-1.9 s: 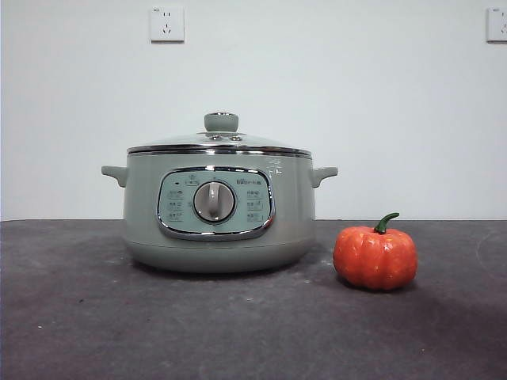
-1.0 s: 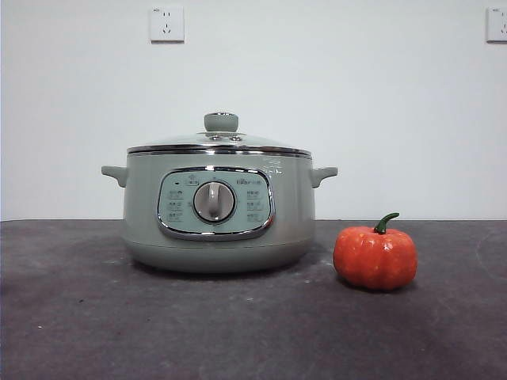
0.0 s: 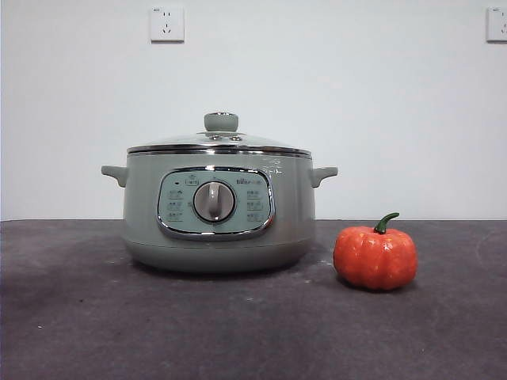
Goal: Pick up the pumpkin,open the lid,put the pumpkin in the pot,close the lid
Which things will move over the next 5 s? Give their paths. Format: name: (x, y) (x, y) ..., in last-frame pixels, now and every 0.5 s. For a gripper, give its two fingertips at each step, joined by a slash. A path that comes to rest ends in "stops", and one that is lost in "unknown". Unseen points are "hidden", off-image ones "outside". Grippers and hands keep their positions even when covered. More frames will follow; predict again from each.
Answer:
orange pumpkin: (375, 256) (375, 256) (375, 256) (375, 256) (375, 256) (377, 219) (419, 73) (443, 31) (446, 26) stops
left gripper: outside outside outside outside outside outside (87, 35)/(126, 2) (184, 77)/(228, 53) (203, 126)/(247, 114) (206, 131)/(246, 125) (209, 124)/(238, 120)
right gripper: outside outside (386, 97)/(452, 136) (342, 208)/(407, 213) (337, 254)/(410, 250) (342, 216)/(412, 212) (381, 62)/(459, 76) (403, 12)/(488, 33) (405, 6)/(491, 28) stops

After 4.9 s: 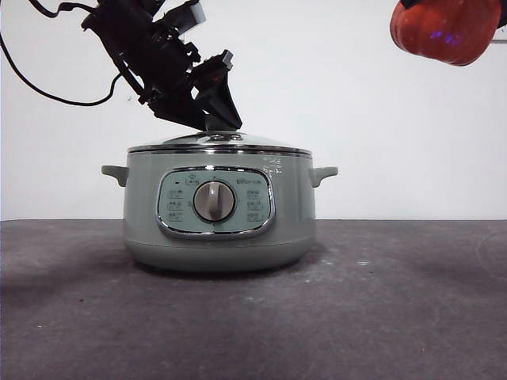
orange pumpkin: (446, 26) (442, 26) (355, 42) (238, 102) hidden hidden hidden hidden hidden hidden hidden
glass lid with green knob: (219, 139) (212, 111) (132, 4) hidden hidden hidden hidden (174, 65) (209, 107) (212, 122) (217, 134)
left gripper: (211, 131)/(239, 127) (204, 98)/(233, 93) outside outside outside outside outside (162, 47)/(199, 40) (198, 91)/(229, 85) (202, 108)/(232, 102) (208, 123)/(237, 118)
right gripper: (405, 6)/(491, 28) (401, 7)/(486, 30) (323, 24)/(393, 52) (212, 90)/(266, 106) (203, 177)/(252, 181) (199, 184)/(261, 187) (277, 0)/(339, 6) outside outside outside outside

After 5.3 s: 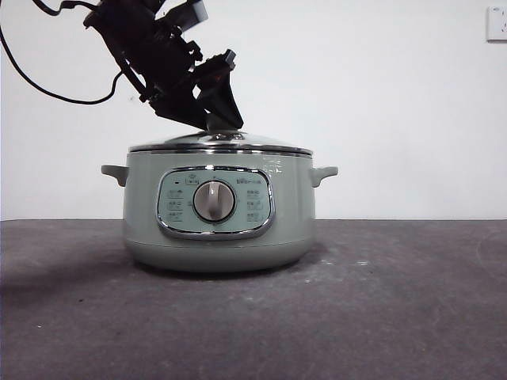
left gripper: (212, 131)/(241, 126) (211, 131)/(241, 127) (200, 113)/(238, 104) (185, 83)/(232, 66) outside outside outside outside outside outside outside

